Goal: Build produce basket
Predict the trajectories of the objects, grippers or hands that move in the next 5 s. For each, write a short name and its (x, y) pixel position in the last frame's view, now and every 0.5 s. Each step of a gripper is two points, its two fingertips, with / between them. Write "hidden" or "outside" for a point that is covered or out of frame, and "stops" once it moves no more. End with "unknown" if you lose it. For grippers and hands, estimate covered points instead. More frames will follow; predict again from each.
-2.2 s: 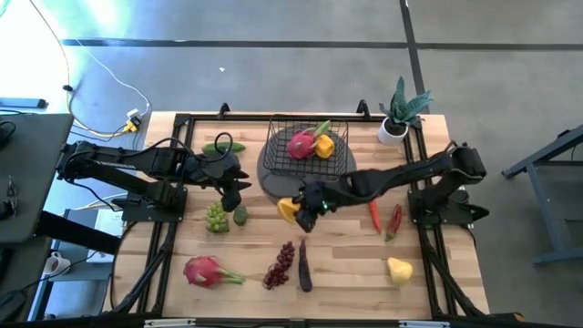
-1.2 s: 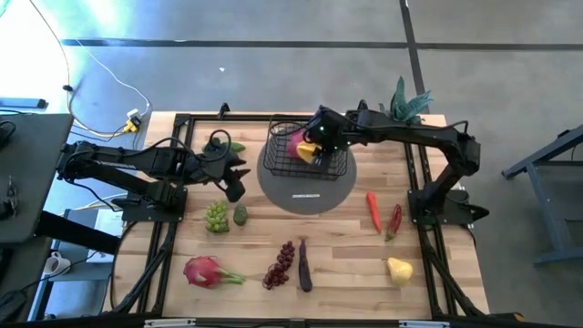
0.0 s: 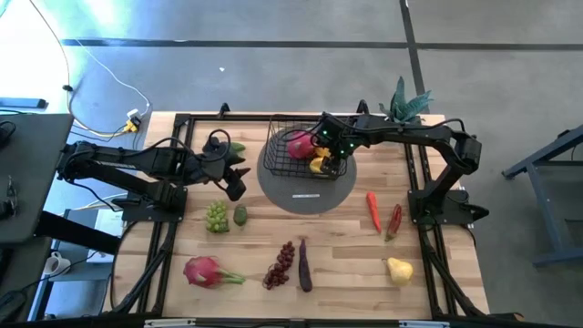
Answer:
pink dragon fruit: (210, 272) (210, 272) (210, 272) (210, 272) (210, 272) (210, 272) (210, 272) (209, 272) (208, 271) (209, 268) (223, 248)
robot's left gripper: (245, 160)/(250, 168) (245, 164)/(252, 177) (246, 188)/(248, 204) (237, 213)/(234, 231) (232, 239)/(227, 257) (232, 260)/(226, 278) (233, 269)/(228, 287) (232, 268)/(228, 285) (230, 274)/(228, 278) (231, 274)/(231, 274) (248, 251)/(248, 251)
robot's right gripper: (325, 165)/(331, 154) (319, 160)/(326, 148) (312, 163)/(321, 152) (305, 164)/(315, 153) (313, 158)/(322, 147) (315, 158)/(325, 146) stops

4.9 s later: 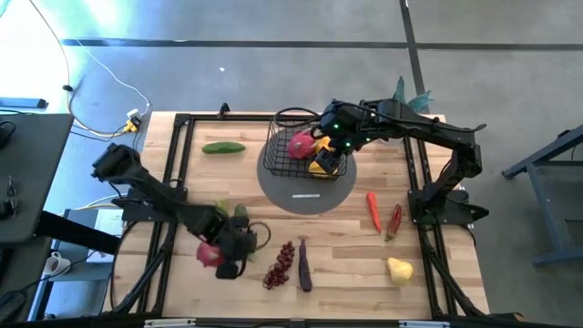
pink dragon fruit: (220, 252) (236, 220) (255, 196) (267, 174) (279, 152) (284, 144) (285, 145) (286, 147) (285, 151) stops
robot's left gripper: (246, 255)/(246, 256) (263, 216)/(263, 216) (278, 188)/(278, 189) (293, 161)/(293, 162) (294, 129)/(294, 129) (293, 117)/(294, 118) (292, 116)/(293, 116) (293, 123)/(294, 123) (293, 125)/(298, 128) (290, 123)/(297, 128) (281, 115)/(288, 122)
robot's right gripper: (319, 159)/(329, 147) (321, 154)/(333, 143) (325, 143)/(339, 135) (328, 136)/(343, 130) (329, 137)/(344, 129) (329, 136)/(344, 128) (330, 137)/(344, 127) (333, 132)/(347, 121) (339, 133)/(351, 121) (341, 134)/(354, 122) (343, 146)/(356, 135)

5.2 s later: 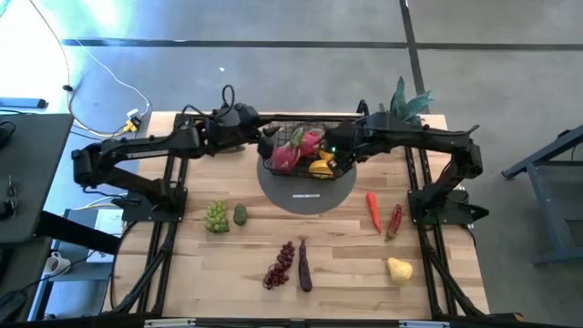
robot's left gripper: (274, 120)/(279, 127) (261, 143)/(265, 152) (262, 154)/(265, 164) (262, 157)/(265, 167) (261, 155)/(265, 164) (264, 167)/(266, 177) stops
robot's right gripper: (343, 161)/(357, 150) (345, 189)/(360, 180) (361, 228)/(375, 219) (373, 250)/(386, 238) (384, 262)/(396, 247) (397, 265)/(408, 248) (402, 274)/(415, 262) (403, 273)/(415, 261) (400, 276)/(411, 264) (400, 284)/(411, 273) (402, 282)/(410, 275)

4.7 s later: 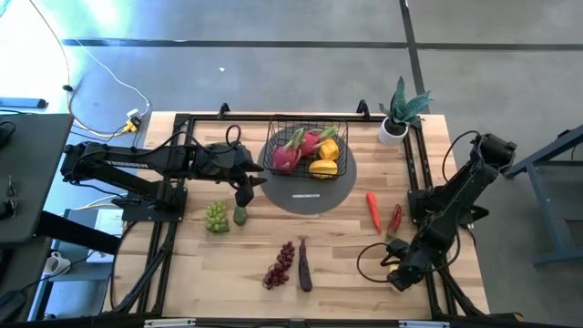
yellow pear: (400, 277) (400, 278) (396, 282) (390, 285) (375, 282) (348, 263) (306, 241) (264, 218) (255, 213) stops
robot's left gripper: (264, 171)/(267, 180) (264, 169)/(267, 179) (264, 169)/(267, 179) (264, 168)/(266, 178) (264, 167)/(267, 177) (264, 167)/(267, 177) (264, 165)/(266, 175) (260, 168)/(262, 178) (258, 164)/(262, 177) (249, 183)/(258, 189) (249, 203)/(261, 208)
robot's right gripper: (400, 284)/(411, 273) (402, 282)/(410, 275) (397, 285)/(403, 280) (392, 288)/(398, 283) (380, 286)/(385, 283) (355, 266)/(359, 264) (328, 228)/(331, 227) (316, 198)/(319, 196) (313, 191)/(318, 188) (319, 186)/(320, 181) (335, 179)/(334, 172)

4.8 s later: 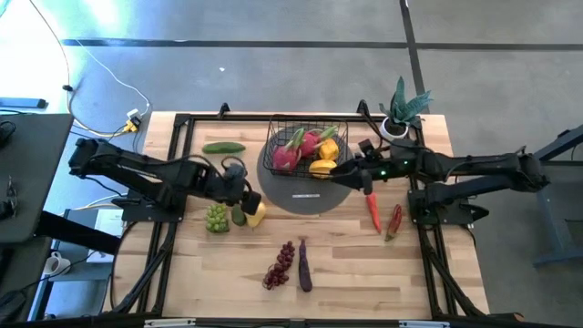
yellow pear: (255, 213) (255, 213) (255, 213) (256, 213) (259, 212) (259, 211) (260, 209) (262, 207) (263, 206) (271, 200) (283, 189)
robot's left gripper: (249, 196)/(259, 202) (249, 207)/(262, 211) (244, 215)/(257, 218) (245, 219)/(259, 222) (250, 223)/(263, 225) (253, 218)/(266, 220) (254, 216)/(265, 219) (257, 215)/(261, 217) (258, 216)/(261, 217) (266, 216)/(269, 218) (281, 201)/(283, 202)

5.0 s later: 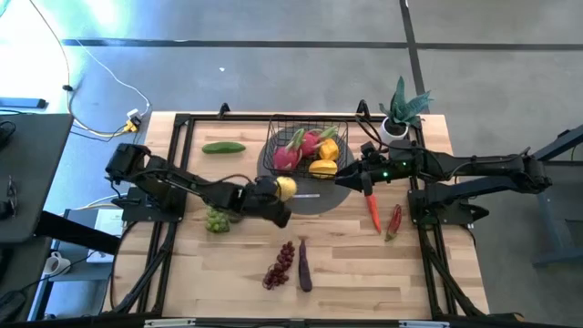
yellow pear: (283, 189) (291, 172) (298, 155) (305, 142) (306, 144) (309, 147) (319, 154) stops
robot's left gripper: (281, 201)/(283, 202) (294, 173)/(296, 175) (300, 153)/(301, 155) (306, 154)/(307, 156) (306, 160)/(308, 162) (306, 159)/(309, 162) (308, 161)/(312, 166) (308, 154)/(313, 159) (292, 151)/(297, 157) (267, 158)/(271, 166) (251, 167)/(255, 175)
robot's right gripper: (334, 181)/(335, 174) (333, 169)/(336, 164) (336, 153)/(342, 150) (337, 151)/(344, 149) (337, 151)/(345, 148) (337, 153)/(344, 150) (337, 154)/(344, 149) (337, 153)/(344, 148) (337, 153)/(344, 148) (339, 164)/(347, 162) (346, 188)/(355, 189)

